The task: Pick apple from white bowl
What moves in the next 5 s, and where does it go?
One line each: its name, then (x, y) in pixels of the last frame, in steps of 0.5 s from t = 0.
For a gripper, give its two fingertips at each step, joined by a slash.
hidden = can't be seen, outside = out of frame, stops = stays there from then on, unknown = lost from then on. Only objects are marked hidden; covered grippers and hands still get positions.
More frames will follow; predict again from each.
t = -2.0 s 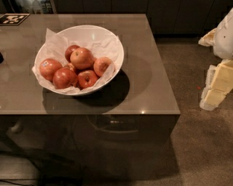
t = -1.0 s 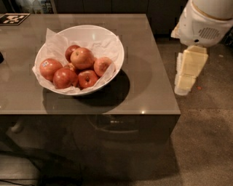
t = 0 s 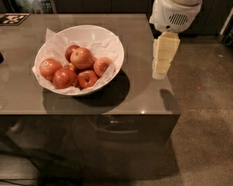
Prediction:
robot gripper: (158, 77)/(151, 21) (146, 61)/(139, 8) (134, 52)/(128, 0) (114, 53)/(104, 3) (96, 60)/(82, 13) (96, 59)/(82, 13) (93, 58)/(81, 16) (93, 60)/(82, 20) (89, 63)/(78, 24) (84, 69)/(74, 31) (82, 76)/(73, 39)

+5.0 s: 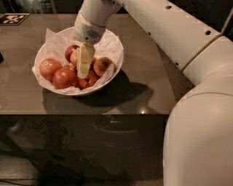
red-yellow apple: (82, 58) (82, 58) (82, 58) (83, 59) (82, 59) (83, 58) (87, 53) (84, 55) (81, 60) stops
robot gripper: (82, 76)/(73, 39) (81, 76)/(73, 41) (78, 72)/(72, 46) (76, 69)/(73, 50) (76, 69)/(73, 52) (77, 67)/(74, 50) (80, 60)/(78, 44) (83, 41)/(81, 37) (83, 34)/(81, 31) stops

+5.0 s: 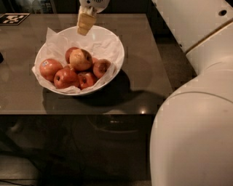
robot gripper: (82, 34)/(80, 31) (81, 43)/(79, 22) (82, 48)/(80, 15) (75, 59)/(75, 24) (68, 70)/(71, 33) (70, 67)/(73, 34) (73, 68)/(75, 36) (74, 71)/(74, 40) (75, 73)/(75, 43) (75, 70)/(75, 48) (75, 68)/(75, 50)

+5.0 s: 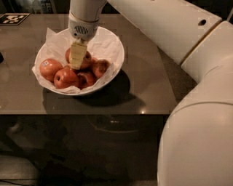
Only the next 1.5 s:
red-yellow apple: (80, 59) (82, 56) (86, 49) (89, 33)
robot gripper: (75, 68)/(75, 50) (77, 65)/(77, 47) (82, 57)/(80, 40) (85, 41)/(83, 24)

